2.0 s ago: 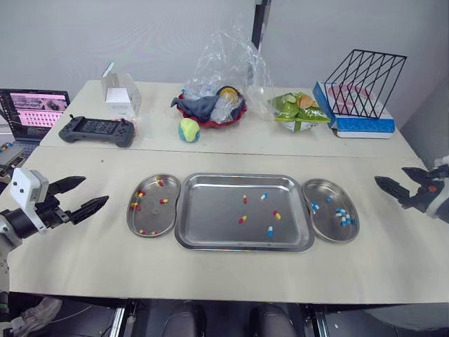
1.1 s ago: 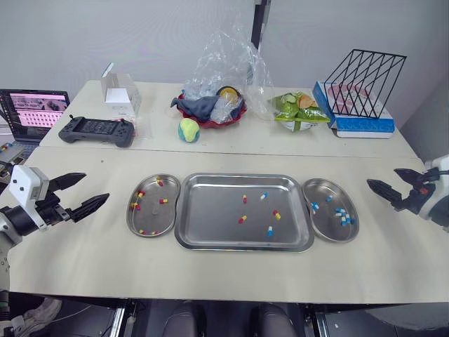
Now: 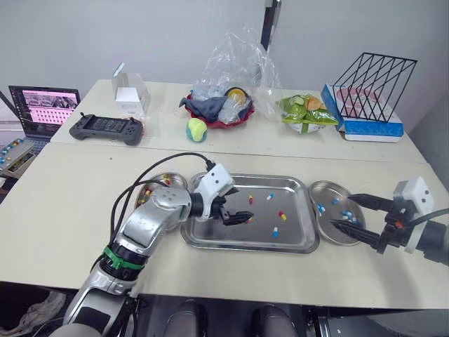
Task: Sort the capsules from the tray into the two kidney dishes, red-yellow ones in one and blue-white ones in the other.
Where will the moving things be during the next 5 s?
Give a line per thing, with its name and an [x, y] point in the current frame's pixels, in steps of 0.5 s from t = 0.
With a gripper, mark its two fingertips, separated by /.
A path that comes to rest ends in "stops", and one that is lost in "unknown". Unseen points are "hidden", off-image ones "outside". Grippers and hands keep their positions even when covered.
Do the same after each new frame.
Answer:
red-yellow capsule: [249, 220] [249, 217] [226, 203] [169, 178] [159, 187] [163, 200] stops
left gripper: [239, 190]/[254, 214] [245, 202]/[255, 218] [225, 200]/[228, 204] [168, 175]/[171, 180] [159, 185]/[161, 188] [142, 175]/[154, 193] [103, 184]/[122, 199] [91, 187]/[112, 201] [91, 185]/[112, 197] [100, 176]/[120, 190] [120, 176]/[139, 194]
right gripper: [330, 221]/[347, 197] [330, 222]/[348, 197] [329, 219]/[346, 193] [323, 216]/[335, 190] [319, 214]/[330, 188] [326, 209]/[340, 184] [351, 202]/[372, 185] [370, 200]/[396, 190] [367, 199]/[393, 188] [357, 194]/[381, 181] [319, 193]/[338, 173]

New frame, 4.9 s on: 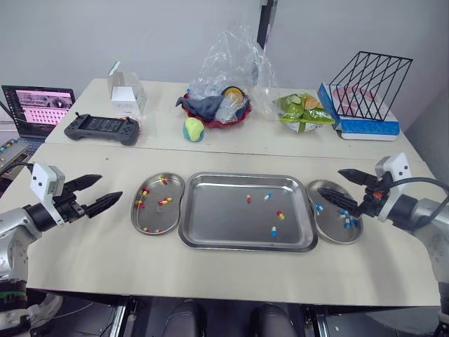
red-yellow capsule: [163, 203] [166, 201] hidden [175, 200] [175, 200] [171, 201] [173, 200] [171, 201] stops
red-yellow capsule: [248, 199] [251, 199] [255, 200] [259, 201] hidden [195, 154] [175, 184] [169, 207] stops
blue-white capsule: [274, 231] [276, 232] [279, 232] [283, 234] [284, 234] [280, 233] [282, 234] [281, 233] stops
red-yellow capsule: [281, 215] [283, 216] [287, 217] [290, 218] [291, 218] [287, 217] [290, 218] [288, 218] stops
blue-white capsule: [267, 197] [270, 197] [274, 197] [279, 199] [279, 199] [275, 198] [277, 199] [276, 198] stops
left gripper: [102, 176]/[123, 192] [189, 178]/[202, 203] [242, 173]/[261, 190] [253, 191]/[267, 204] [253, 189]/[260, 195] [218, 166]/[221, 169] [174, 182]/[177, 185] [163, 187]/[175, 202] [112, 174]/[132, 188] [107, 169]/[126, 185] [110, 164]/[128, 183]
right gripper: [317, 189]/[337, 171] [327, 210]/[342, 185] [349, 230]/[368, 204] [349, 226]/[369, 202] [347, 224]/[368, 200] [343, 218]/[362, 193] [335, 208]/[352, 183] [334, 208]/[351, 183] [347, 203]/[367, 183] [352, 202]/[373, 185] [351, 202]/[373, 186]

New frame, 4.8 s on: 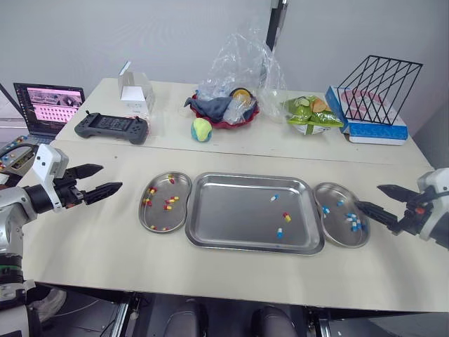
blue-white capsule: [279, 233] [277, 232] [275, 231] [276, 231] [277, 231] [277, 231] [277, 231] [277, 231] [278, 229] [306, 207] [338, 203]
left gripper: [104, 166]/[123, 183] [119, 161]/[135, 182] [133, 156]/[147, 181] [141, 161]/[153, 188] [148, 167]/[159, 195] [152, 170]/[162, 199] [151, 171]/[161, 200] [150, 170]/[161, 199] [151, 168]/[161, 197] [148, 166]/[159, 194] [147, 165]/[158, 194]
right gripper: [354, 202]/[377, 186] [345, 201]/[367, 186] [336, 201]/[357, 187] [310, 214]/[326, 200] [283, 227]/[296, 213] [268, 236]/[278, 223] [271, 237]/[280, 227] [274, 237]/[282, 227] [275, 233]/[280, 225] [305, 209]/[307, 205] [336, 204]/[338, 200]

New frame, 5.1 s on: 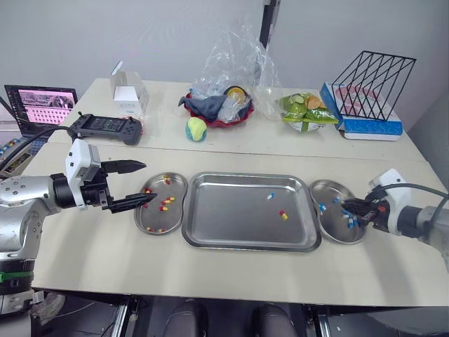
blue-white capsule: [343, 204] [322, 220] [346, 216] [345, 215] hidden hidden [354, 219] stops
red-yellow capsule: [283, 215] [283, 215] [282, 215] [281, 214] [285, 215] [288, 216] [288, 216] [290, 217] [289, 202] [286, 184] [264, 171]
left gripper: [147, 165]/[158, 194] [135, 166]/[149, 194] [105, 167]/[126, 187] [108, 170]/[128, 187] [146, 172]/[161, 194] [183, 173]/[193, 202] [259, 181]/[266, 212] [293, 197]/[299, 226] [293, 190]/[298, 211] [288, 177]/[291, 189] [264, 169]/[265, 173]
right gripper: [341, 205]/[344, 201] [361, 195]/[386, 183] [372, 190]/[399, 181] [374, 187]/[402, 180] [357, 195]/[382, 184] [339, 203]/[362, 187] [351, 213]/[379, 196] [368, 220]/[402, 205] [368, 216]/[402, 202] [364, 210]/[395, 195] [359, 203]/[387, 187]

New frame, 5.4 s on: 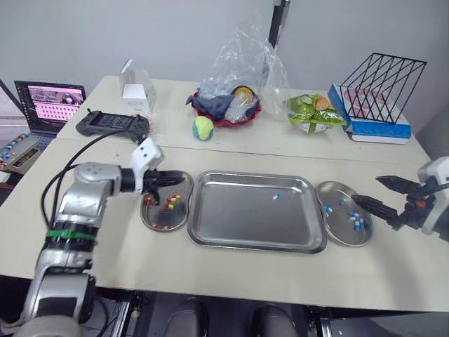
red-yellow capsule: [184, 179] [165, 196] [159, 193] [153, 190] [150, 190] [149, 190] stops
left gripper: [182, 176]/[184, 180] [166, 190]/[172, 201] [115, 186]/[130, 197] [65, 181]/[88, 194] [53, 179]/[78, 192] [51, 178]/[76, 191] [78, 178]/[97, 199] [95, 183]/[112, 208] [113, 189]/[128, 216] [124, 191]/[138, 220] [125, 189]/[139, 217]
right gripper: [351, 196]/[375, 178] [355, 190]/[378, 173] [369, 192]/[393, 176] [382, 193]/[409, 179] [383, 195]/[409, 182] [380, 198]/[405, 185] [363, 198]/[385, 182] [324, 201]/[339, 183] [284, 204]/[293, 183] [262, 204]/[266, 186] [265, 200]/[267, 191]

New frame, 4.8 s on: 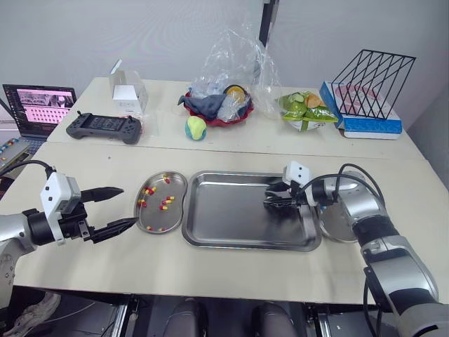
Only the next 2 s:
blue-white capsule: [270, 194] [272, 194] [308, 200] [336, 205] [330, 212]
left gripper: [124, 190]/[138, 218] [126, 187]/[140, 216] [129, 184]/[143, 211] [126, 181]/[141, 206] [99, 183]/[120, 202]
right gripper: [263, 201]/[265, 190] [269, 197]/[270, 192] [305, 201]/[307, 197] [340, 203]/[344, 198] [364, 191]/[382, 181]

